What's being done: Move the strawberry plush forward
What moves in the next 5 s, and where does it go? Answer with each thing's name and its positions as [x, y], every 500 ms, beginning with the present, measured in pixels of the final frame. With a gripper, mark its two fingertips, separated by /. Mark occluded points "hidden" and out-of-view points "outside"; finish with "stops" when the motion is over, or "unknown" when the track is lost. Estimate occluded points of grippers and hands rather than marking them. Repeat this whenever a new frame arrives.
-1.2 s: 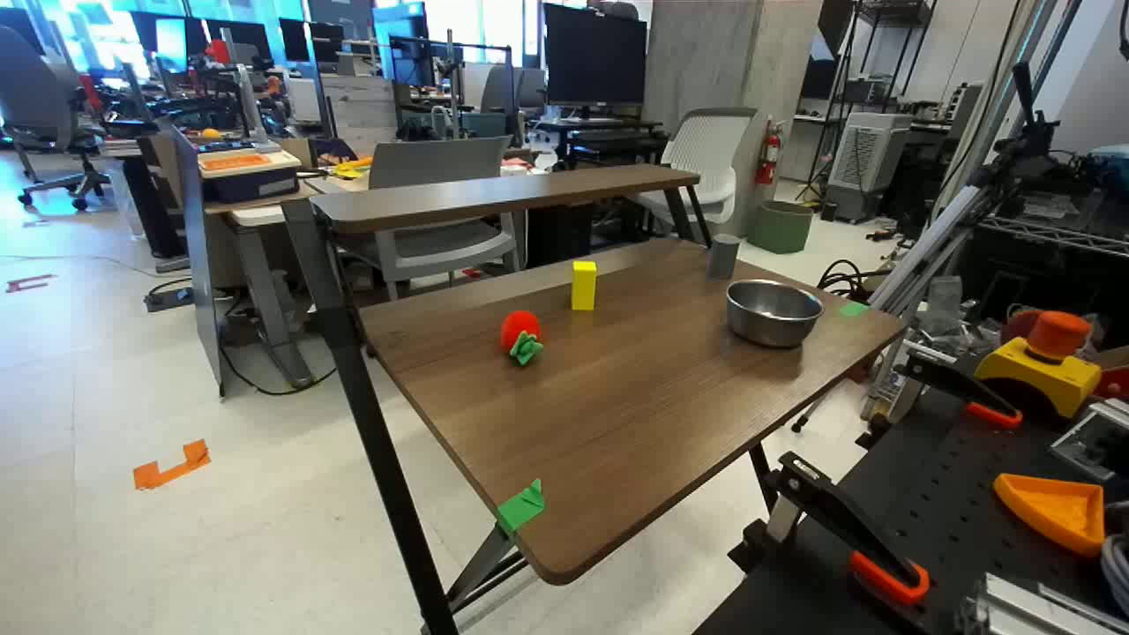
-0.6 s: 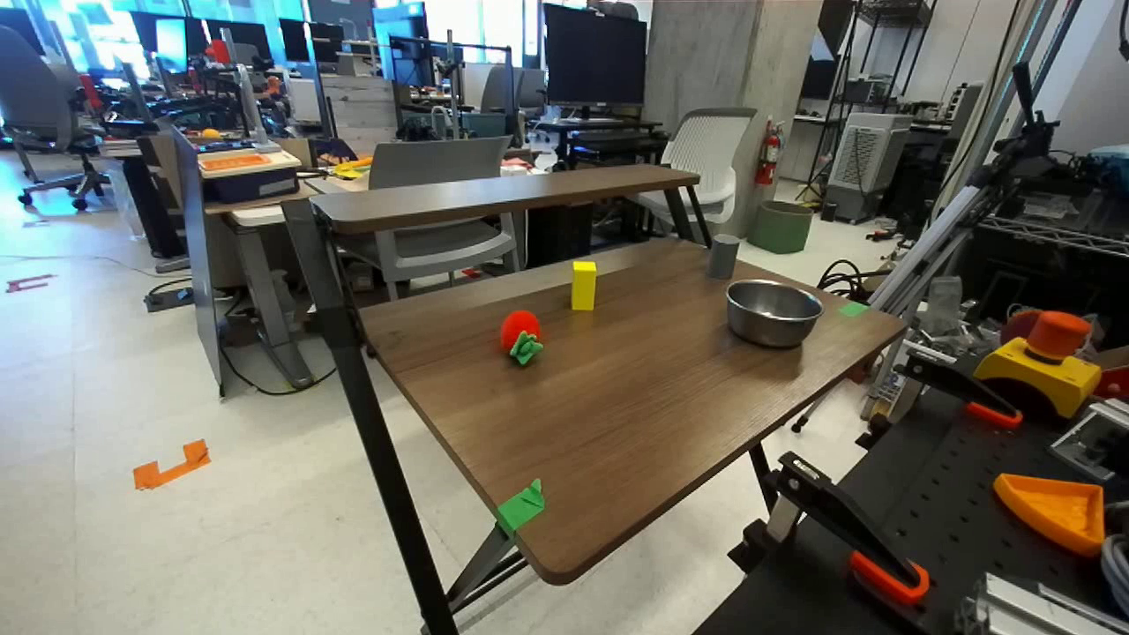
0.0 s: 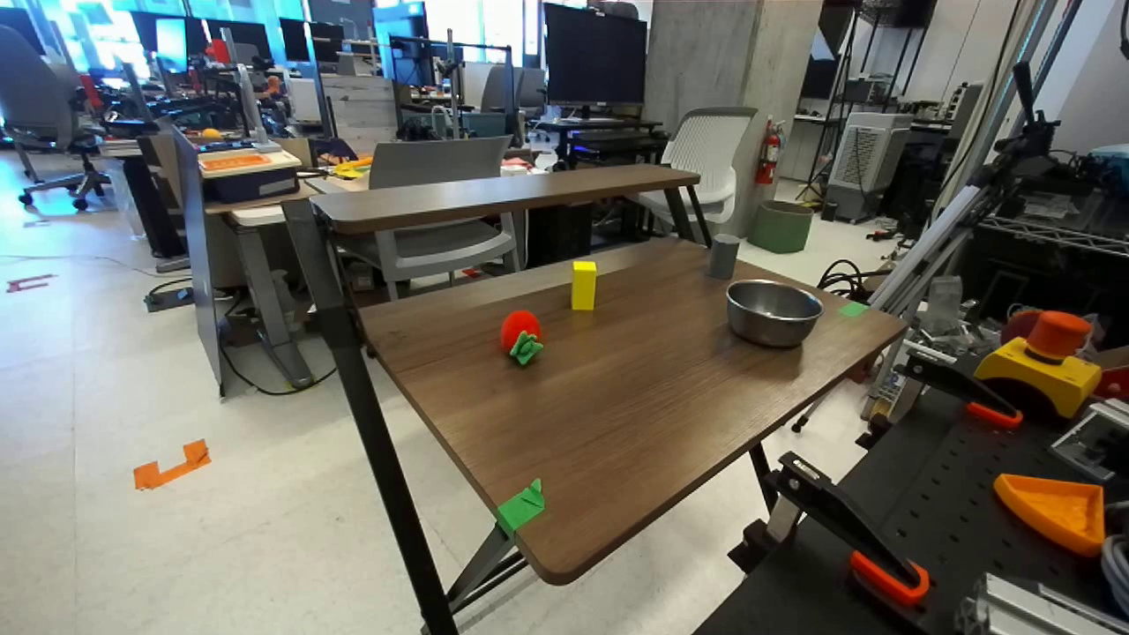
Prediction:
red strawberry plush: [522, 337] [522, 337] [522, 337] [522, 337] [521, 338] [524, 343] [573, 377] [622, 412] [640, 423] stops
gripper: [911, 26]/[848, 9] [689, 129]/[621, 120] [573, 225]/[502, 225] [559, 285]/[488, 291] [546, 326]/[507, 333] [529, 338]/[521, 340] [516, 361]/[510, 363] [627, 411]/[622, 414] [665, 405]/[637, 422] [692, 333]/[627, 373] [721, 312]/[657, 353]

